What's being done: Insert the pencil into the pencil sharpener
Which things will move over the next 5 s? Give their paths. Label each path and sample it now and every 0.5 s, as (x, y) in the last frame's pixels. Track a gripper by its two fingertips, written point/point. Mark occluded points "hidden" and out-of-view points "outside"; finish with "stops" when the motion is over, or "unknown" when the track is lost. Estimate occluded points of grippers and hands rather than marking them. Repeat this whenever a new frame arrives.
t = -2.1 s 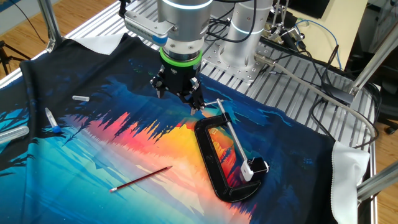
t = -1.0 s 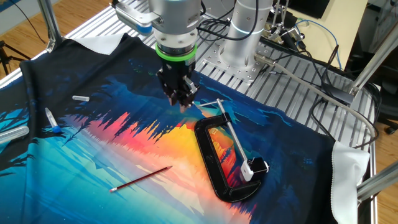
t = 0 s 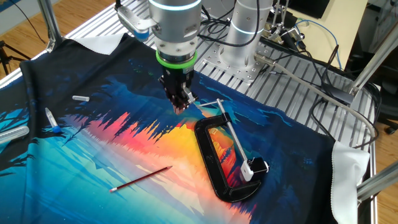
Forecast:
gripper: (178, 111)/(178, 111) (174, 122)/(174, 122) (169, 132)/(169, 132) (164, 140)/(164, 140) (161, 147)/(161, 147) (156, 153)/(156, 153) stops

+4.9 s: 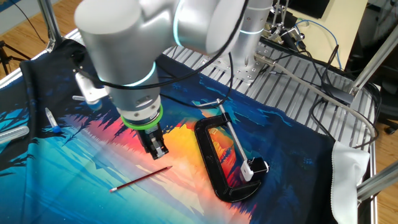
gripper: (156, 155)/(156, 155) (156, 156)/(156, 156) (159, 161)/(156, 156) (159, 167)/(157, 161) (155, 171)/(153, 166) (153, 174)/(151, 168) (150, 175)/(148, 169) (148, 177)/(146, 171) stops

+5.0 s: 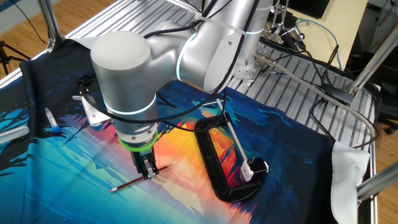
red pencil: (141, 178) (148, 177) (157, 177) (167, 175) (182, 174) (192, 175) (199, 175) (203, 175) stops
gripper: (147, 176)/(147, 175) (153, 175)/(153, 174) (165, 175)/(164, 174) (180, 173)/(179, 172) (192, 174)/(191, 172) (201, 175)/(201, 173) (208, 175)/(208, 173) stops

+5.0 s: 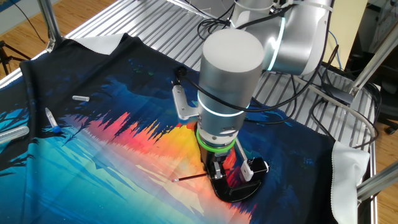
red pencil: (204, 175) (204, 175) (203, 175) (206, 175) (208, 176) (210, 176) (211, 176) (213, 176) (217, 176) (219, 176) (221, 175)
gripper: (210, 174)/(209, 172) (210, 174)/(209, 172) (210, 175)/(209, 173) (211, 174)/(210, 173) (214, 174)/(213, 173) (217, 175)/(217, 173) (218, 175)/(218, 174) (220, 176)/(219, 174) (224, 175)/(223, 173) (227, 174)/(226, 173) (230, 173)/(229, 172)

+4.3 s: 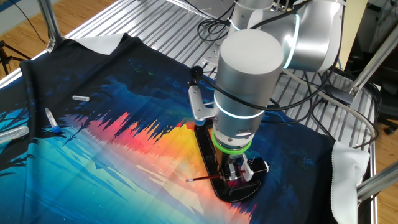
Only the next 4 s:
gripper: (225, 175)/(225, 173) (229, 174)/(228, 172) (231, 173)/(230, 171) (232, 173)/(231, 172) (233, 177)/(231, 170) (235, 174)/(231, 161) (229, 162)/(226, 157) (216, 152)/(216, 152) (205, 148)/(205, 148)

